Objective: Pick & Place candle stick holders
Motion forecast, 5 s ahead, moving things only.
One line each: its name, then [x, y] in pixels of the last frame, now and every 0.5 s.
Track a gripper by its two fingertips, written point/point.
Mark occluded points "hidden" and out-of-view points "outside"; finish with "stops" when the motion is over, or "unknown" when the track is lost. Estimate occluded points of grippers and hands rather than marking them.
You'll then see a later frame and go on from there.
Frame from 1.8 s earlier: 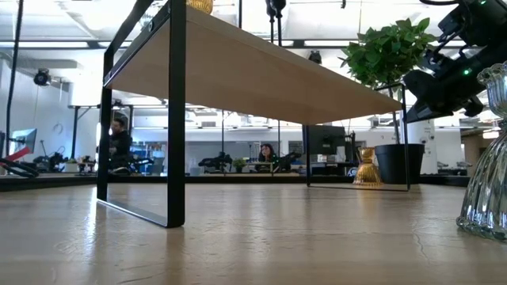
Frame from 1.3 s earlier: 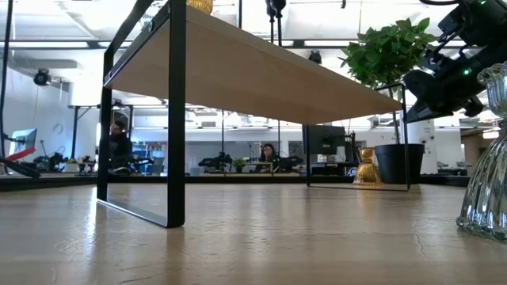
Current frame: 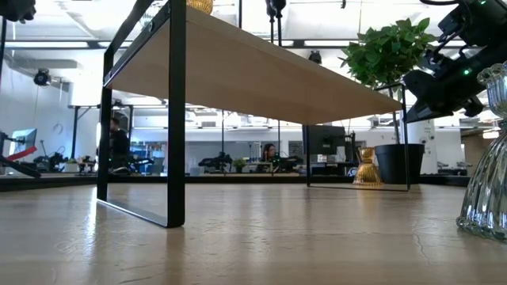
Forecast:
robot's right gripper: [403, 122]/[403, 122] [403, 122]/[403, 122] [403, 121]/[403, 122] [402, 117]/[402, 117] [393, 47]/[393, 47] outside outside outside outside outside outside

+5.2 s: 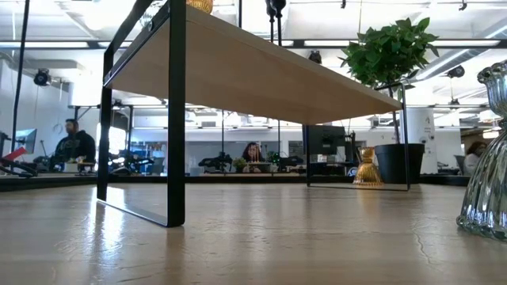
clear ribbed glass candlestick holder: hidden hidden hidden hidden hidden hidden [321, 4] [310, 12] [303, 19] [283, 28] [274, 30]
robot's right gripper: outside outside outside outside outside outside outside outside outside/[286, 7] [268, 7]/[267, 18] [260, 16]/[259, 26]

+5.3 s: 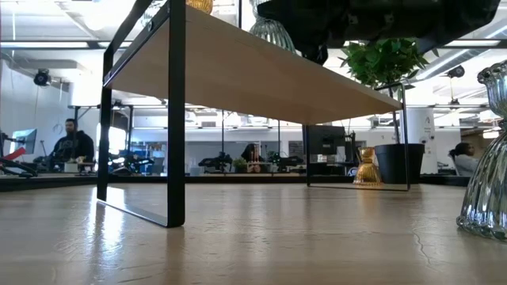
robot's right gripper: [258, 17]/[257, 28] [257, 18]/[255, 34] [256, 20]/[255, 41] [260, 13]/[258, 38] [281, 7]/[277, 32] outside/[326, 18] outside outside outside outside outside

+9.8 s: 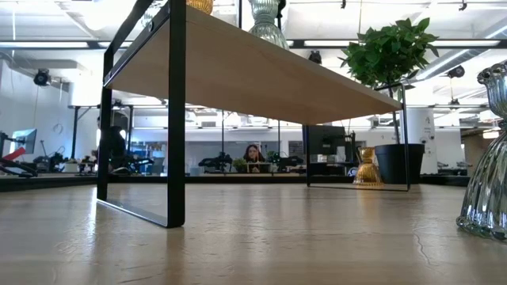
amber ribbed glass candlestick holder: hidden hidden hidden hidden [439, 158] [431, 160] [424, 162] stops
robot's right gripper: outside outside outside [490, 141]/[489, 141] [440, 146]/[440, 148] [424, 143]/[425, 148] [416, 118]/[418, 129] [424, 55]/[424, 74] [487, 60]/[482, 70] [454, 145]/[458, 146] [430, 156]/[440, 153]

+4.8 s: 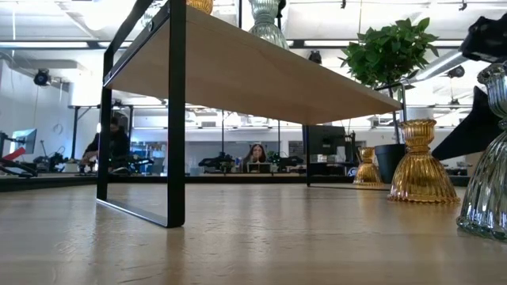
amber ribbed glass candlestick holder: [421, 162] [421, 162] [421, 162] [425, 110] [399, 38] [373, 32] [352, 42] [341, 51] [331, 60] [325, 66] [324, 68]
robot's right gripper: [436, 157]/[445, 154] [415, 154]/[425, 154] [400, 159]/[410, 158] [403, 123]/[407, 124] [381, 16]/[384, 23] [351, 28]/[356, 33] [335, 32]/[339, 38] [328, 44]/[332, 50] [320, 62]/[325, 65] [311, 65]/[315, 69] [309, 80]/[314, 83]

